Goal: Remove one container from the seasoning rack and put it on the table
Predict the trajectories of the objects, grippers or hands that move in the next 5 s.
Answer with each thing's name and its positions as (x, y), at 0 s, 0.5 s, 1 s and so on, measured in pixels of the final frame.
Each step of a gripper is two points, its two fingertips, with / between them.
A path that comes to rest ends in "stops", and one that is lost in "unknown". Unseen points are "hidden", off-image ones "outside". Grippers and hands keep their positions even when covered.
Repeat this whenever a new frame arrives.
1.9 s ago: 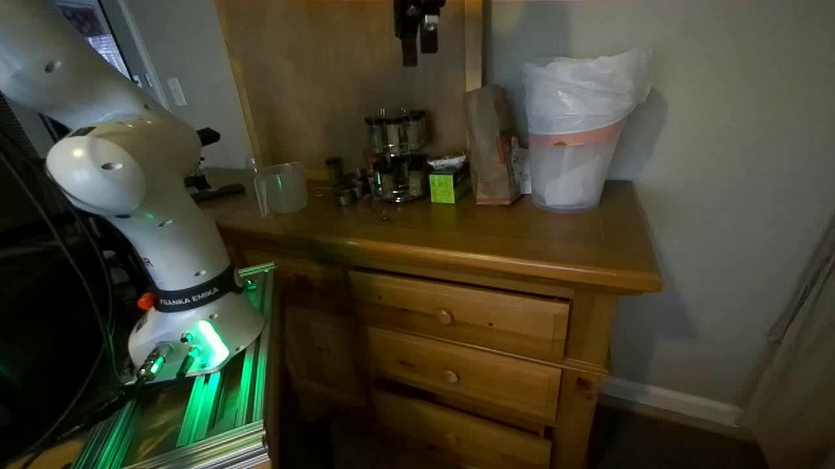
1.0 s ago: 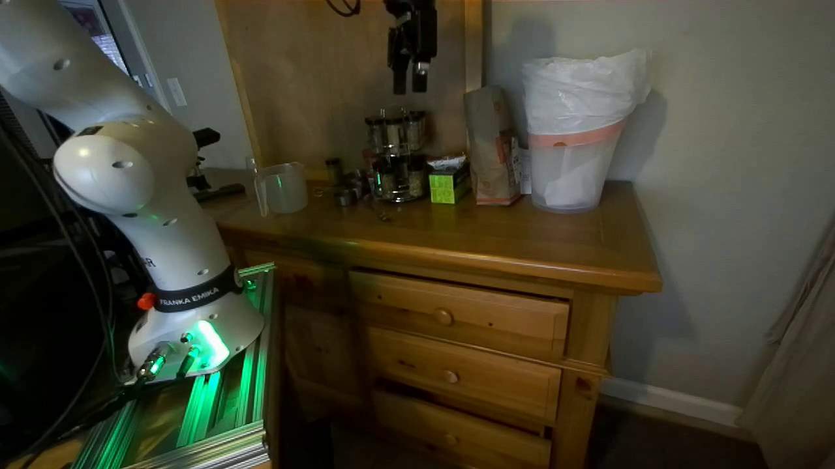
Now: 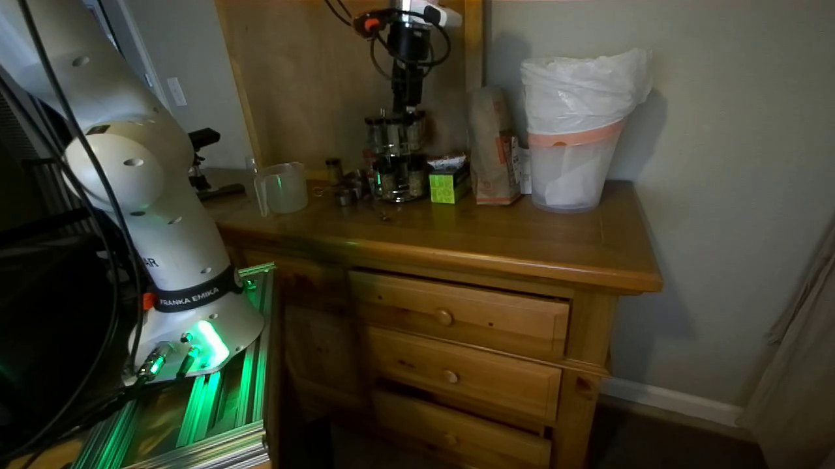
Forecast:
glass spice jar with dark lid: (412, 133) (412, 133) (412, 133) hidden hidden hidden (411, 133) (409, 133) (404, 133) (396, 133) (393, 133)
gripper: (408, 125)/(399, 115) (413, 138)/(401, 116) (412, 144)/(401, 121) (412, 158)/(406, 132) (409, 162)/(404, 140) (406, 158)/(401, 142) (401, 149)/(400, 146) (398, 148)/(398, 146) (397, 148)/(397, 147) (381, 156)/(379, 144) (363, 149)/(359, 126)

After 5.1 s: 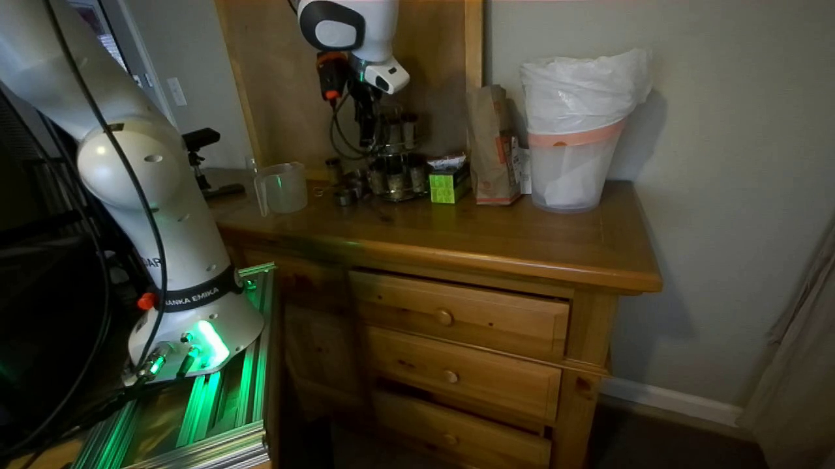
glass spice jar with dark lid: (393, 133) (388, 133) (388, 133) (388, 133) (388, 133) (388, 133) (388, 133) (388, 133) (391, 131) (410, 131) (430, 130)
gripper: (364, 146)/(359, 123) (376, 134)/(366, 114) (382, 126)/(366, 115) (386, 117)/(367, 110) (399, 120)/(380, 115) (401, 123)/(390, 119) (400, 125)/(387, 119) (396, 128)/(386, 123) (392, 125)/(385, 122) (384, 89)/(377, 87) (412, 75)/(410, 72)

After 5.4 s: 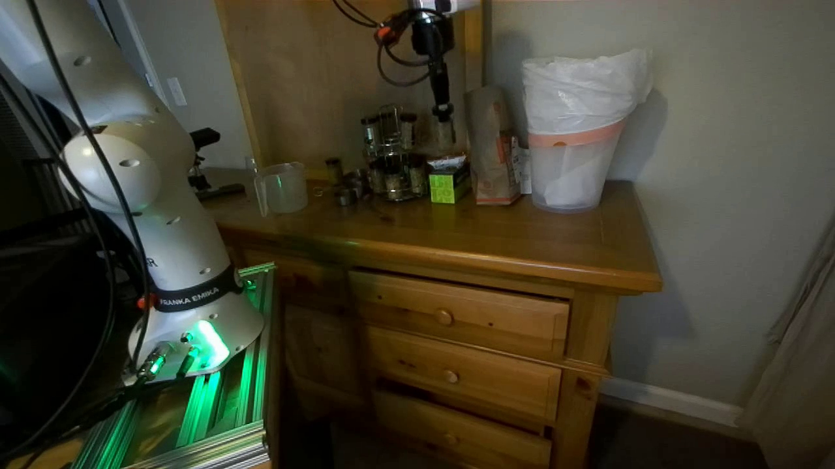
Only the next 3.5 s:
glass spice jar with dark lid: (445, 129) (457, 171) (460, 191) (460, 200) (459, 207) stops
gripper: (444, 120)/(443, 115) (458, 171)/(458, 164) (460, 183)/(462, 176) (458, 194)/(461, 187) (458, 200)/(462, 193) (457, 200)/(461, 193) (456, 180)/(463, 169) (423, 148)/(419, 139)

